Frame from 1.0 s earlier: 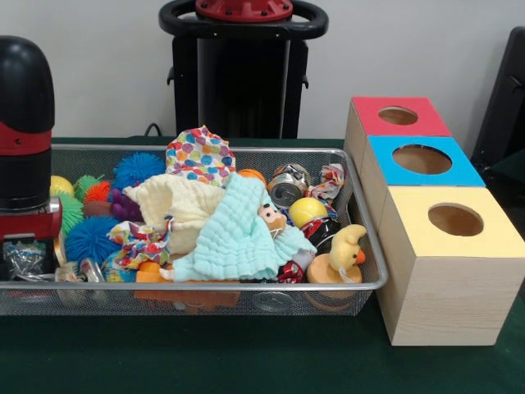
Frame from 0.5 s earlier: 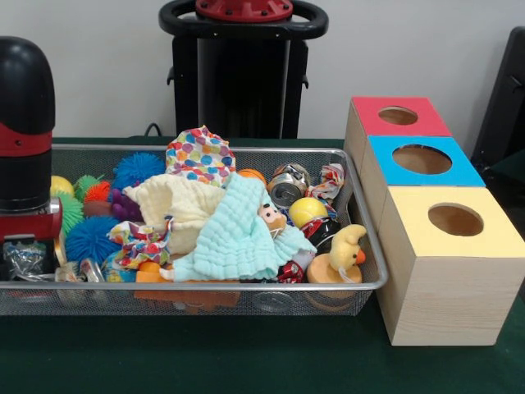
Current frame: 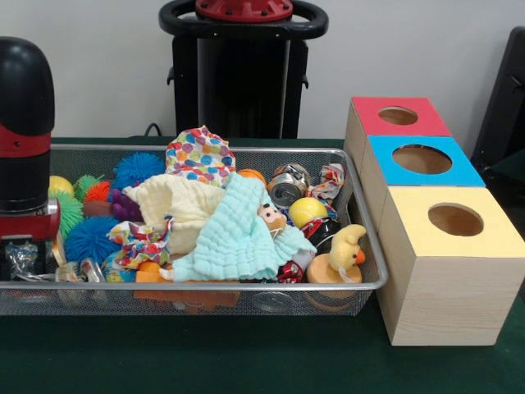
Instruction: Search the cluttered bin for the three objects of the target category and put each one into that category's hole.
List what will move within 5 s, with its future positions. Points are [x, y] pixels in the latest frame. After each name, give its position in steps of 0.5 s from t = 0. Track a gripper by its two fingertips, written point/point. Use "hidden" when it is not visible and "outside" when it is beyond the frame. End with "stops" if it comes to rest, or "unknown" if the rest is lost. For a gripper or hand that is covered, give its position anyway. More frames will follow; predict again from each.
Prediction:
crushed clear plastic bottle: [28, 249] [28, 249] [28, 248] [27, 241] [20, 225] [11, 205] [7, 190] [11, 183] [27, 176] [44, 170] [65, 164]
light wooden block: [57, 250] [57, 250] [55, 250] [53, 250] [50, 251] [47, 255] [44, 259] stops
gripper: [33, 284]/[11, 287] [32, 284]/[11, 287] [32, 284]/[11, 286] [34, 272]/[13, 275] [26, 252]/[4, 254] [15, 231]/outside [2, 217]/outside [9, 213]/outside [32, 204]/[9, 205] [46, 198]/[23, 198] [65, 190]/[43, 190]

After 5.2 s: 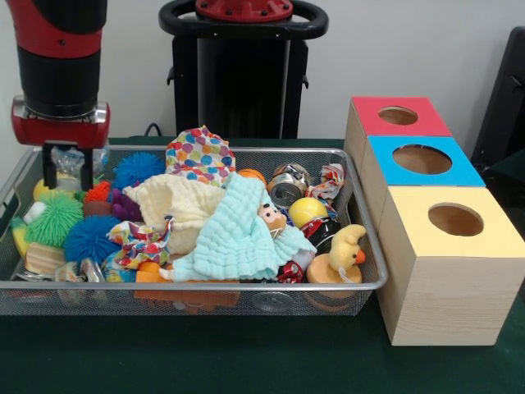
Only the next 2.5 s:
crushed clear plastic bottle: [74, 161] [105, 161] [110, 159] [114, 157] [129, 156] [141, 154]
gripper: [76, 188]/[54, 188] [110, 188]/[89, 187] [110, 184]/[88, 182] [113, 182]/[92, 179] [126, 181]/[105, 178] [142, 177]/[121, 173]

